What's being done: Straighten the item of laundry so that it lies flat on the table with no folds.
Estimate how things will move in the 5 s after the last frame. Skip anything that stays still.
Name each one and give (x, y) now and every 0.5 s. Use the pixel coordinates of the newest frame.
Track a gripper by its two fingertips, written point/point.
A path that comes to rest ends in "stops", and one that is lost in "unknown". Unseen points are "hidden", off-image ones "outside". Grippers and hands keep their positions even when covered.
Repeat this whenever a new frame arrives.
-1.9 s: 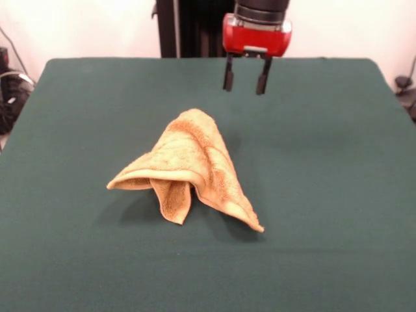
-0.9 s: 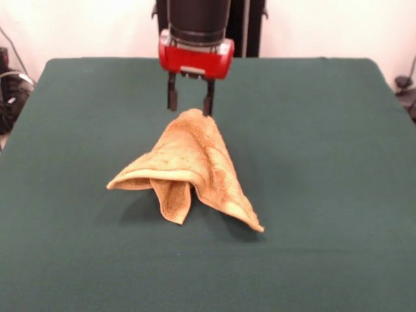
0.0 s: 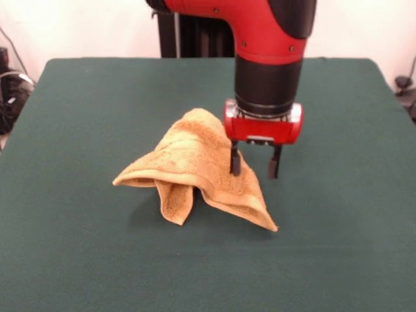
orange towel: (197, 168) (194, 169) (191, 171) (191, 171) (191, 169) (203, 165) (250, 157) (264, 154) (271, 152) (304, 147) (333, 151)
robot gripper: (235, 174)/(272, 178) (228, 219)/(266, 222) (225, 226)/(264, 231) (228, 227)/(261, 230) (232, 225)/(250, 227) (260, 212)/(273, 216) (319, 191)/(332, 197) (334, 184)/(346, 191) (342, 182)/(355, 189) (380, 170)/(393, 177) (411, 179)/(413, 187)

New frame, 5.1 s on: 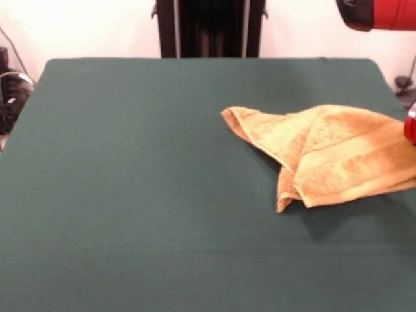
orange towel: (338, 153) (330, 162) stops
robot gripper: (415, 183)/(415, 190) (400, 211)/(415, 220) (363, 224)/(397, 245) (317, 230)/(348, 252) (255, 227)/(283, 253) (298, 186)/(320, 211) (315, 172)/(339, 193) (289, 167)/(313, 190) (287, 167)/(310, 190) (286, 166)/(309, 189) (282, 164)/(306, 187)

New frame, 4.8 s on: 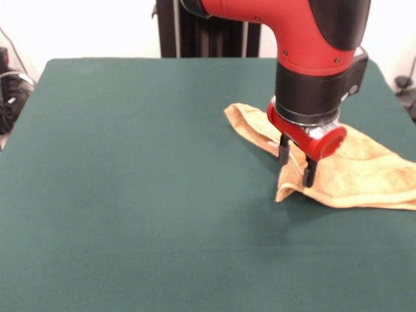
orange towel: (332, 162) (332, 162) (331, 162) (330, 163) (330, 163) (330, 162) (325, 165) (318, 170) (304, 182) (272, 183) (231, 181)
robot gripper: (283, 164)/(307, 187) (280, 165)/(303, 187) (273, 176)/(294, 199) (272, 185)/(291, 209) (276, 191)/(287, 207) (278, 192)/(282, 203) (268, 191)/(273, 202) (250, 190)/(255, 201) (221, 189)/(226, 200) (192, 187)/(196, 198) (152, 182)/(157, 193)

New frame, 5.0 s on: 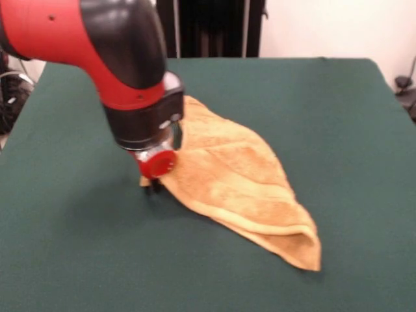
orange towel: (231, 181) (162, 173) (128, 170) (114, 169) (114, 169) (114, 169) (114, 169) (114, 168) (115, 168) (118, 170) (121, 170)
robot gripper: (152, 182)/(157, 193) (83, 171)/(87, 182) (30, 167)/(39, 184) (4, 173)/(9, 194) (9, 173)/(19, 196) (25, 165)/(42, 188) (31, 163)/(48, 185) (37, 161)/(46, 175) (51, 147)/(56, 157) (72, 128)/(78, 138) (102, 121)/(107, 131)

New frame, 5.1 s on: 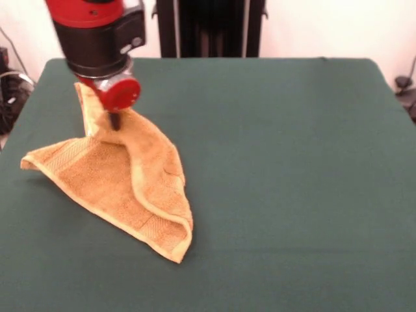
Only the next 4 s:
orange towel: (122, 170) (139, 161) (150, 151) (161, 150) (191, 156) (225, 157) (242, 158) stops
robot gripper: (110, 120)/(116, 130) (182, 116)/(187, 125) (222, 97)/(228, 106) (236, 105)/(241, 114) (272, 115)/(277, 124) (305, 118)/(310, 127) (319, 120)/(327, 134) (319, 122)/(328, 141) (322, 123)/(330, 141)

